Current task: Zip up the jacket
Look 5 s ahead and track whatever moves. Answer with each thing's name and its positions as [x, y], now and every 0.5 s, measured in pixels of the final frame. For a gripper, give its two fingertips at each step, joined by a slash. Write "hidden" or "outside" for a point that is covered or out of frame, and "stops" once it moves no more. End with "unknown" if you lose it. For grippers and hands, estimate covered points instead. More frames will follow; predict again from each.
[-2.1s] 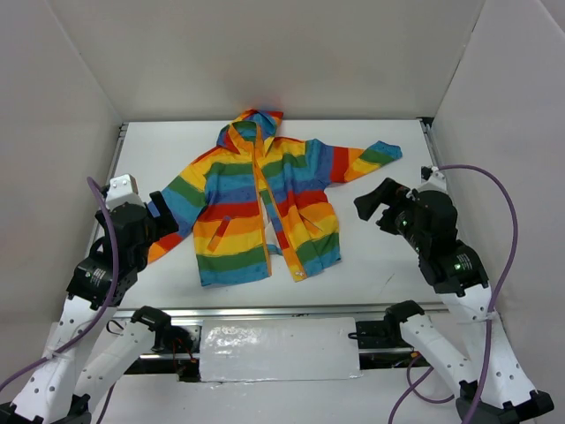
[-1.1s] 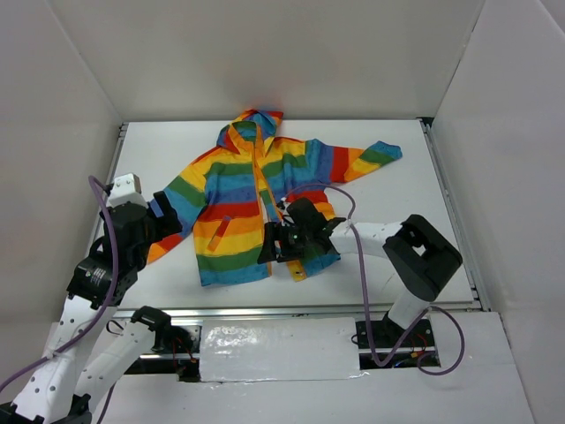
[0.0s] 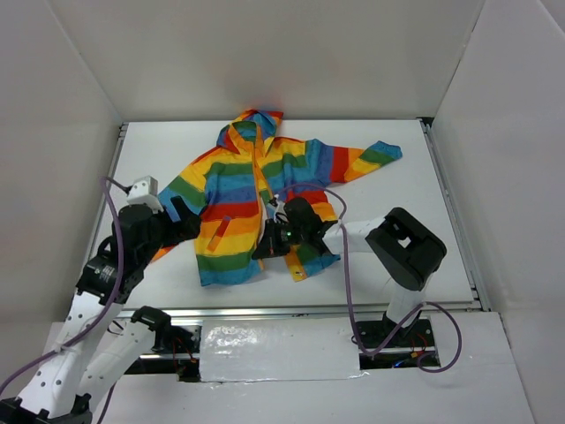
robot's left gripper: [171, 224]/[200, 217] [234, 266]/[247, 259] [241, 270]/[248, 267] [244, 265]/[247, 264] [246, 265]/[246, 265] [246, 266]/[246, 266] [248, 266]/[248, 266] [248, 266]/[248, 266] [247, 267]/[250, 267] [248, 271]/[254, 271] [253, 277]/[256, 277]
robot's right gripper: [253, 257]/[253, 257] [249, 255]/[249, 255] [242, 254]/[242, 254] [241, 254]/[241, 254] [239, 255]/[239, 255] [241, 258]/[242, 258] [241, 261]/[243, 261] [243, 261]/[243, 261] [247, 264]/[247, 264] stops

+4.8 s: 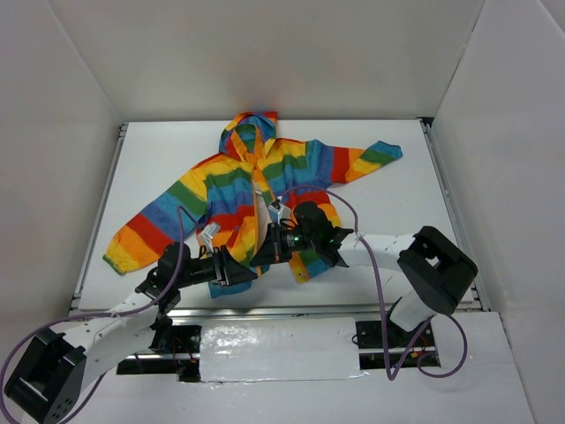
robot's left gripper: [251, 274]/[257, 274] [252, 277]/[257, 276] [252, 273]/[257, 273] [255, 272]/[256, 272] [256, 273]/[256, 273] [246, 268]/[246, 268] [234, 268]/[234, 268] [235, 271]/[235, 271] [236, 270]/[236, 270] stops
robot's right gripper: [251, 263]/[251, 263] [252, 264]/[252, 264] [252, 264]/[252, 264] [252, 264]/[252, 264] [250, 264]/[258, 264] [279, 254]/[289, 253] [311, 267]/[327, 263] [306, 276]/[319, 272] [298, 277]/[313, 272] [303, 272]/[321, 266] [300, 274]/[316, 267]

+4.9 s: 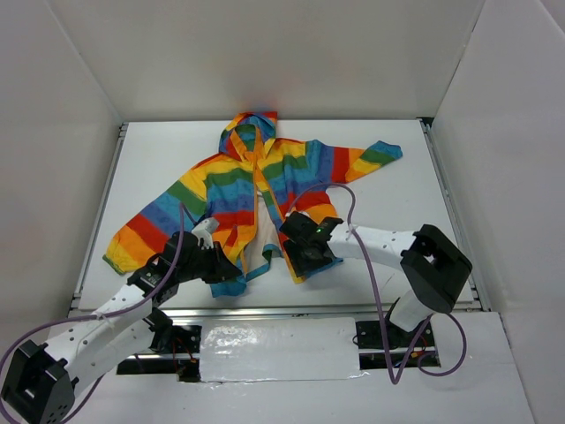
rainbow striped hooded jacket: [253, 202] [253, 202] [253, 202] [253, 203] [250, 205] [249, 205] [248, 208] stops
robot's left gripper: [240, 271]/[240, 271] [240, 273]/[240, 273] [240, 272]/[240, 272] [241, 272]/[241, 272] [246, 256]/[246, 256] [239, 244]/[239, 244] [249, 244]/[249, 244] [253, 254]/[253, 254] stops
robot's right gripper: [300, 274]/[316, 267] [300, 273]/[306, 270] [297, 277]/[297, 277] [291, 277]/[291, 277] [271, 252]/[271, 252] [281, 236]/[281, 236] [273, 248]/[273, 248] [271, 255]/[271, 255] stops

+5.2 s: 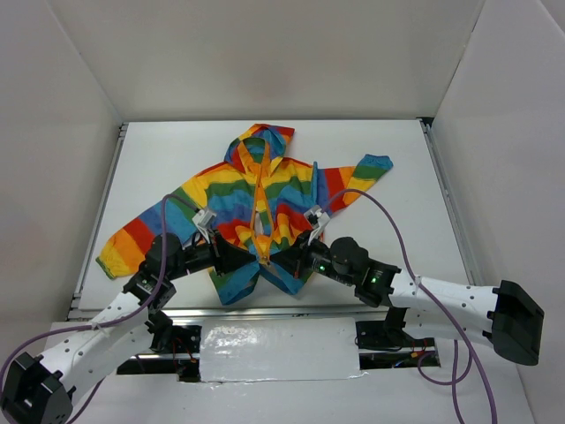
robot's left gripper: [255, 256]/[255, 256] [255, 255]/[255, 255] [256, 255]/[256, 255] [257, 259]/[257, 259] [259, 267]/[259, 267] [259, 273]/[259, 273] stops
robot's right gripper: [271, 256]/[271, 256] [270, 255]/[270, 255] [269, 253]/[269, 253] [269, 254]/[269, 254] [269, 257]/[269, 257] [268, 263]/[268, 263] [267, 267]/[268, 266] [263, 268]/[271, 263] [262, 259]/[282, 252] [268, 256]/[286, 255] [259, 286]/[271, 288]

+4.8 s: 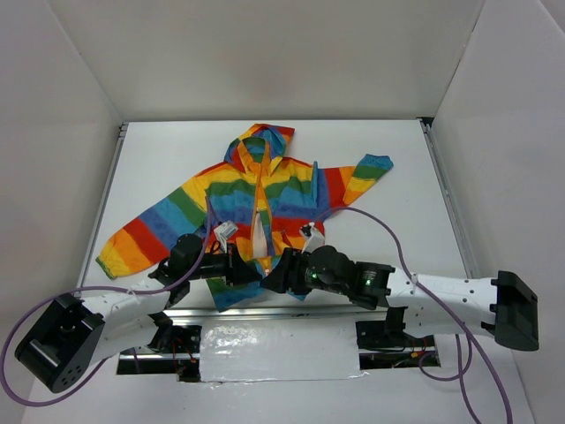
robot's right gripper: [261, 283]/[275, 284] [258, 285]/[269, 288] [259, 280]/[268, 283] [260, 279]/[267, 281] [262, 278]/[266, 280] [264, 279]/[264, 279] [264, 277]/[264, 277] [266, 275]/[266, 275] [265, 273]/[265, 273] [267, 271]/[267, 271] [265, 266]/[265, 266]

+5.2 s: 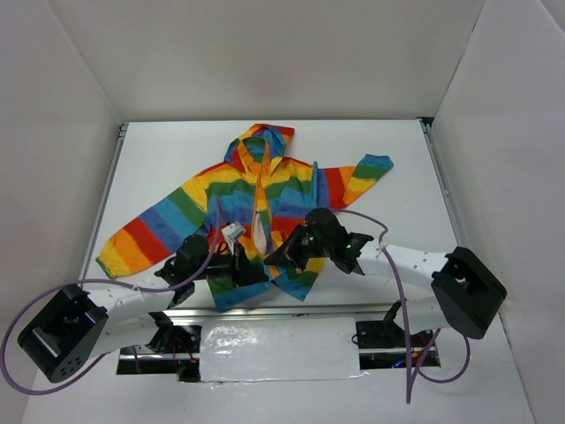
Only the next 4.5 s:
rainbow striped hooded jacket: [247, 216] [249, 216] [254, 213] [264, 204] [270, 194] [273, 192] [272, 200] stops
robot's left gripper: [268, 277]/[268, 277] [268, 275]/[268, 275] [267, 277]/[267, 277] [268, 277]/[268, 277] [268, 271]/[268, 271] [265, 262]/[265, 262] [249, 271]/[268, 278] [199, 218]/[229, 211] [98, 215]/[132, 194] [92, 243]/[128, 224]
robot's right gripper: [266, 260]/[266, 260] [261, 219]/[261, 219] [264, 167]/[264, 167] [275, 114]/[275, 114] [279, 105]/[279, 105] [288, 95]/[288, 95] [293, 86]/[297, 97] [328, 108]/[349, 119] [381, 197]/[408, 203] [405, 224]/[436, 231]

